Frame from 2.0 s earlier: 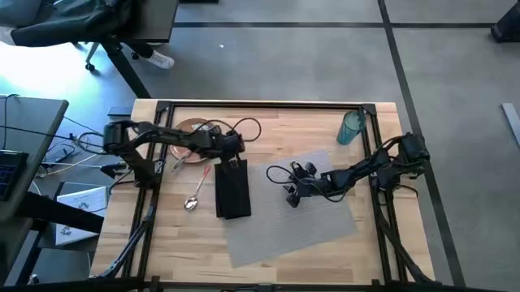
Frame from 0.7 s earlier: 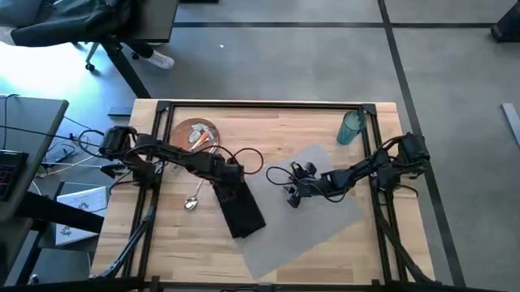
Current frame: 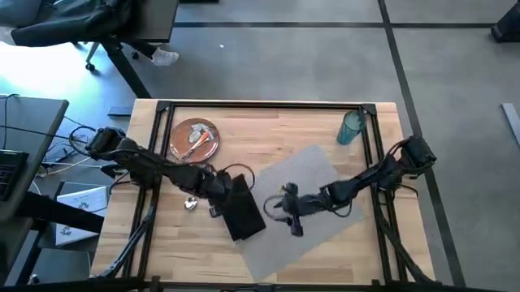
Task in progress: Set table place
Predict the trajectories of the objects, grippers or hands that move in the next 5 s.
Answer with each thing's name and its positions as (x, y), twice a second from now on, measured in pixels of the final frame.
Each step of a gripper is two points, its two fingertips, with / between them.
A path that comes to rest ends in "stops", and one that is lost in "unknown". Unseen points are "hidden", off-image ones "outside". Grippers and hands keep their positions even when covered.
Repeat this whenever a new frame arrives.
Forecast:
black folded napkin: (239, 208) (239, 208) (239, 208) (239, 207) (239, 206) (239, 206) (242, 209) (245, 213) (249, 221) (252, 225) (252, 224)
left gripper: (219, 206)/(230, 200) (217, 216)/(224, 206) stops
right gripper: (275, 218)/(275, 205) (261, 224)/(261, 210) (255, 227)/(255, 214) (252, 228)/(253, 215) (249, 227)/(251, 215) (246, 226)/(248, 216) (246, 227)/(248, 220) (246, 230)/(248, 225) (249, 237)/(250, 233) (252, 241)/(253, 237) (253, 242)/(254, 238)

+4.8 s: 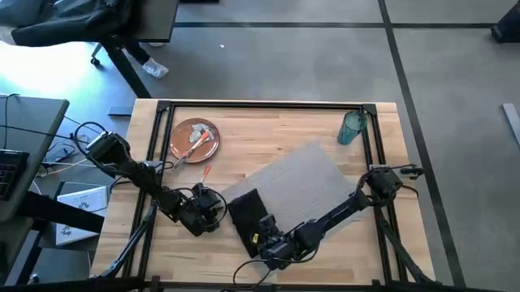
grey placemat: (291, 207) (291, 207) (291, 208) (288, 213) (285, 219) stops
left gripper: (216, 215)/(220, 205) (217, 217)/(221, 207) (219, 228)/(223, 217) (219, 220)/(223, 210) (219, 213)/(223, 203) (224, 216)/(226, 207) (231, 228)/(232, 221) (231, 229)/(233, 223) (237, 221)/(238, 217) (238, 219)/(239, 215) (223, 209)/(226, 203)
right gripper: (253, 241)/(254, 237) (253, 242)/(255, 238) (258, 241)/(259, 235) (266, 237)/(268, 230) (275, 234)/(277, 225) (264, 225)/(266, 215) (249, 219)/(252, 208) (249, 221)/(252, 210) (245, 225)/(246, 216) (241, 227)/(243, 221) (260, 228)/(262, 221)

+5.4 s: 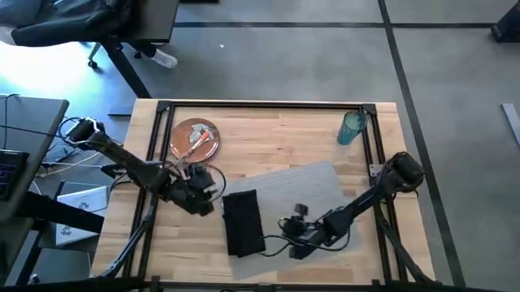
left gripper: (209, 200)/(213, 191) (206, 161)/(213, 155) (203, 153)/(215, 148) (203, 152)/(214, 145) (202, 151)/(212, 144) (201, 150)/(210, 144) (197, 149)/(206, 143) stops
right gripper: (279, 229)/(282, 221) (284, 221)/(287, 210) (284, 211)/(288, 199) stops

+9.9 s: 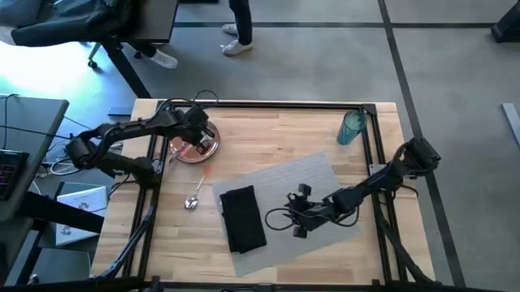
fork with orange handle: (195, 144) (194, 145) (195, 145) (203, 161) (216, 186) (225, 199) hidden hidden hidden hidden hidden
left gripper: (194, 144)/(197, 142) (193, 146)/(196, 144) (194, 145)/(196, 143) (204, 161)/(204, 158) (217, 187)/(215, 184) (233, 206)/(230, 204) (242, 216)/(239, 214) stops
right gripper: (284, 208)/(288, 196) (284, 208)/(288, 196) (284, 208)/(288, 196) (284, 208)/(288, 196) (287, 211)/(290, 199) (292, 214)/(293, 202) (295, 216)/(296, 204) (295, 216)/(296, 204) (295, 216)/(296, 204) (295, 216)/(296, 204) (295, 212)/(296, 199)

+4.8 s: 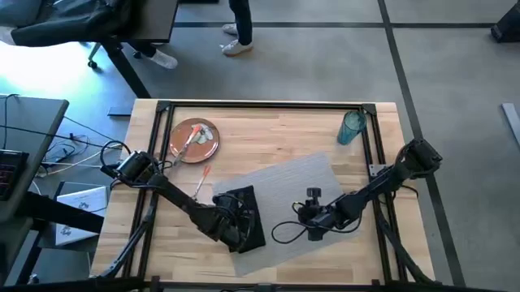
right gripper: (295, 216)/(296, 204) (295, 205)/(296, 193) (294, 195)/(296, 182) (293, 195)/(294, 182) (291, 197)/(293, 184) stops

